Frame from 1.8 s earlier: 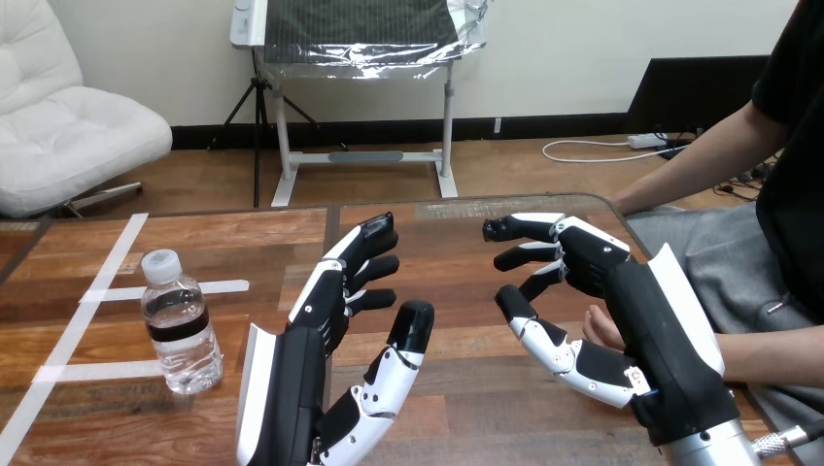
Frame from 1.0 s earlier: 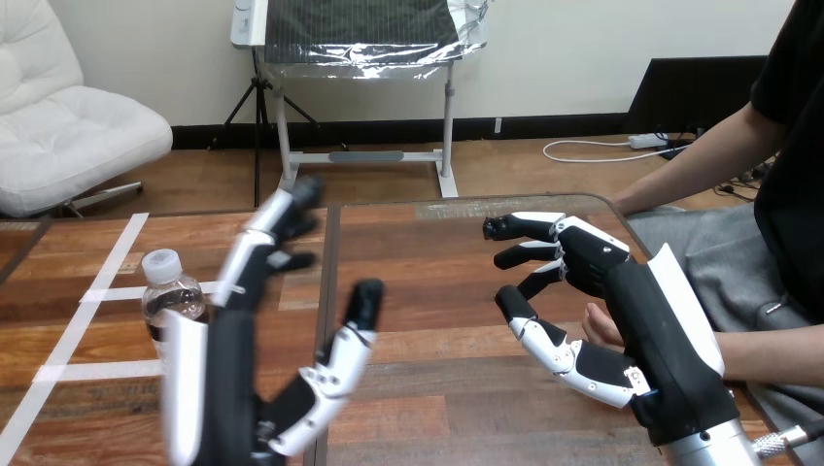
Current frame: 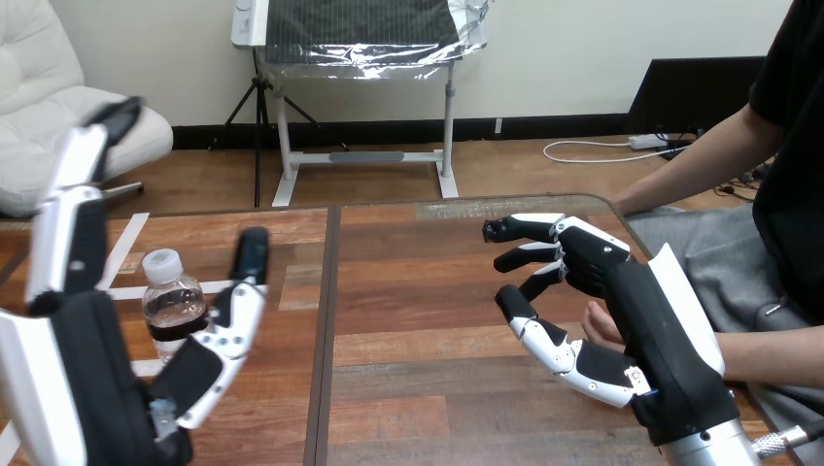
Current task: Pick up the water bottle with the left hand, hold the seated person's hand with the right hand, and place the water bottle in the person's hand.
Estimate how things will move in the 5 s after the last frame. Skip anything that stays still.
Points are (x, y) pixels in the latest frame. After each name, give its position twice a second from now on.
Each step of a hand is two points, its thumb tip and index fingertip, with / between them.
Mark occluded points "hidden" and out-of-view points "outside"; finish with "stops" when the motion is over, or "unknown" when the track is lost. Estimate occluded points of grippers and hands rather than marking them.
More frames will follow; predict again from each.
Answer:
left robot hand: (255, 233)/(136, 102) (244, 237)/(87, 108) (239, 243)/(55, 120) (256, 256)/(89, 152) (273, 268)/(124, 184) (276, 273)/(132, 200) (269, 274)/(122, 206) (263, 275)/(113, 211) (259, 275)/(110, 212) stops

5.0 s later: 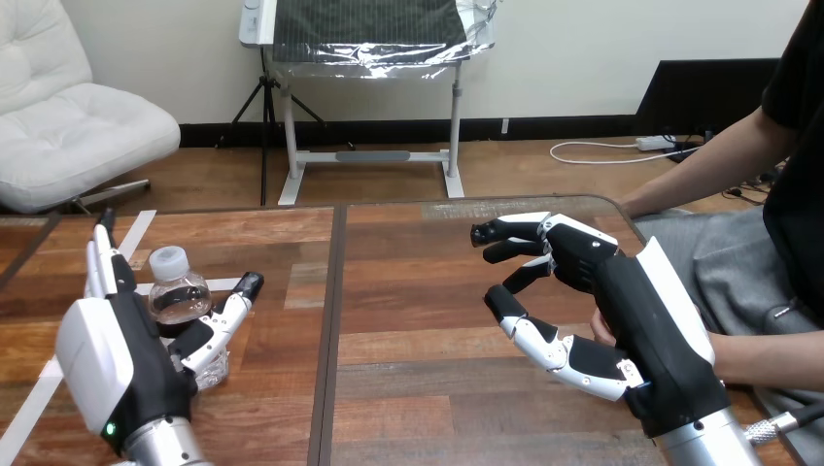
left robot hand: (254, 275)/(108, 211) (260, 282)/(130, 225) (261, 283)/(143, 236) (259, 286)/(143, 242) (250, 292)/(135, 255) (241, 301)/(129, 265) (239, 308)/(134, 273) (238, 315)/(139, 281) (237, 322)/(144, 288) stops

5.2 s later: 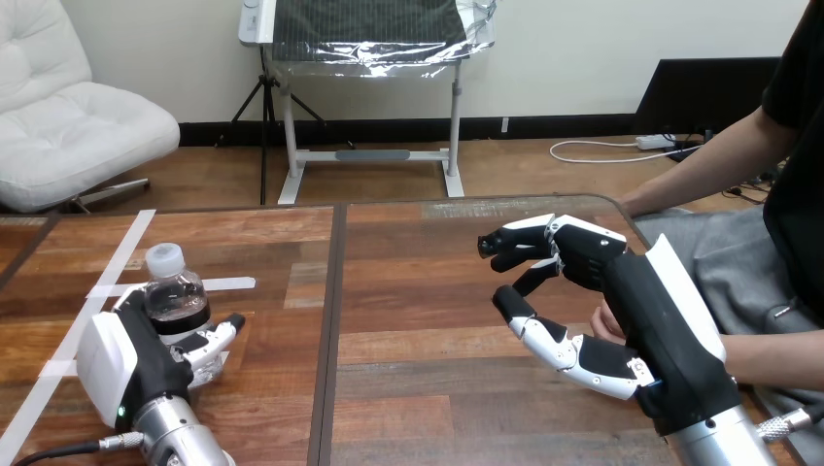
clear water bottle with black band: (183, 317) (185, 317) (184, 316) (185, 310) (189, 308) (205, 306) (230, 301) (251, 303) (272, 304) (287, 288) (297, 266)
left robot hand: (238, 318)/(154, 286) (238, 310)/(162, 287) (239, 306)/(149, 286) (240, 300)/(148, 278) (245, 297)/(152, 275) (260, 295)/(166, 273) (285, 290)/(189, 268) (309, 292)/(210, 269) (333, 294)/(230, 270) (350, 282)/(245, 252) (365, 264)/(254, 229)
right robot hand: (500, 293)/(482, 246) (500, 295)/(480, 249) (500, 296)/(481, 250) (501, 297)/(481, 251) (501, 297)/(482, 251) (501, 297)/(483, 251) (501, 299)/(484, 251) (503, 308)/(489, 250) (504, 316)/(493, 250) (531, 342)/(521, 254) (573, 369)/(565, 255)

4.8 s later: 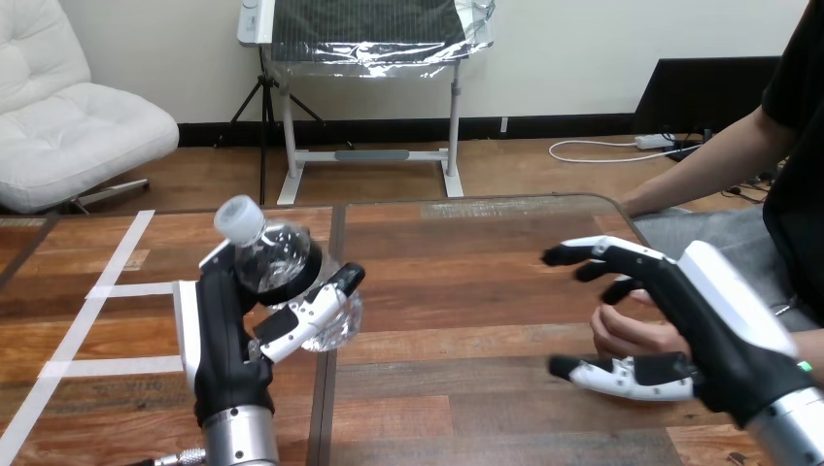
clear water bottle with black band: (291, 274) (306, 255) (330, 259) (339, 269) (337, 268) (335, 268) (335, 267) stops
left robot hand: (357, 270)/(249, 237) (377, 254)/(261, 216) (403, 260)/(285, 216) (413, 272)/(295, 227) (412, 270)/(293, 226) (410, 268)/(292, 225) (409, 267)/(290, 225) (409, 265)/(289, 224) stops
right robot hand: (552, 366)/(545, 257) (604, 375)/(596, 251) (646, 372)/(633, 248) (675, 376)/(661, 252) (698, 389)/(680, 267) (721, 403)/(700, 282) (728, 414)/(706, 297) (725, 423)/(703, 311) (721, 423)/(700, 316) (719, 423)/(700, 318) (726, 424)/(703, 321)

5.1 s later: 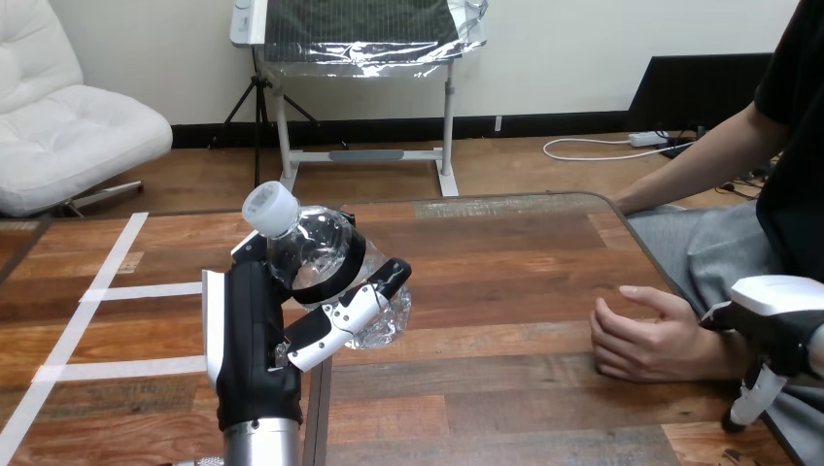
right robot hand: (727, 424)/(704, 322) (735, 417)/(712, 324) (743, 412)/(722, 324) (749, 409)/(729, 324) (751, 409)/(731, 324) (749, 408)/(726, 326) (744, 406)/(722, 329) (740, 403)/(724, 325) (734, 399)/(724, 320) (729, 395)/(723, 318) (725, 393)/(722, 318)
person's hand: (622, 290)/(599, 300) (619, 291)/(597, 301) (615, 293)/(596, 302) (612, 294)/(594, 303) (609, 295)/(593, 304) (605, 300)/(591, 307) (598, 304)/(588, 309) (595, 301)/(588, 304) (594, 297)/(588, 300) (597, 293)/(589, 297) (601, 290)/(591, 295)

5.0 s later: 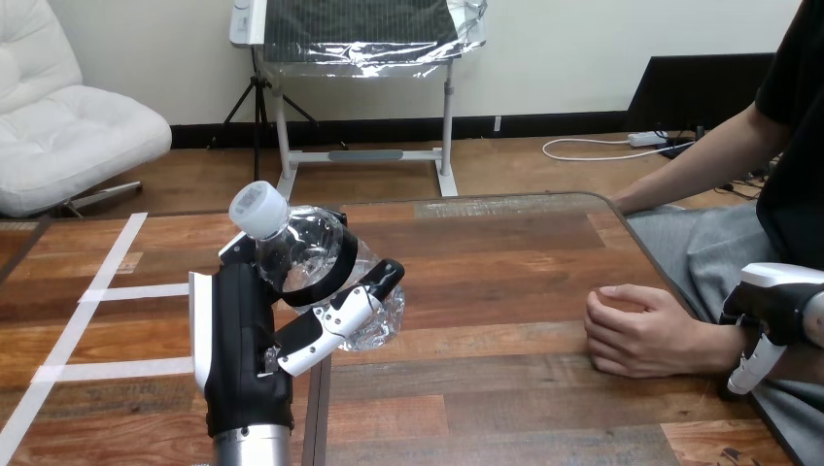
right robot hand: (725, 393)/(722, 318) (720, 391)/(720, 318) (713, 386)/(711, 317) (709, 382)/(706, 313) (708, 380)/(710, 310) (708, 378)/(712, 310) (707, 377)/(713, 310) (709, 377)/(714, 310) (703, 378)/(708, 307) (694, 375)/(704, 302) (690, 366)/(702, 293)
person's hand: (601, 290)/(591, 295) (603, 290)/(591, 293) (604, 288)/(592, 292) (603, 277)/(594, 281) (607, 272)/(597, 277) (610, 271)/(600, 276) (611, 269)/(601, 274) (615, 269)/(604, 273) (611, 266)/(601, 270) (609, 260)/(599, 264) (609, 248)/(600, 251)

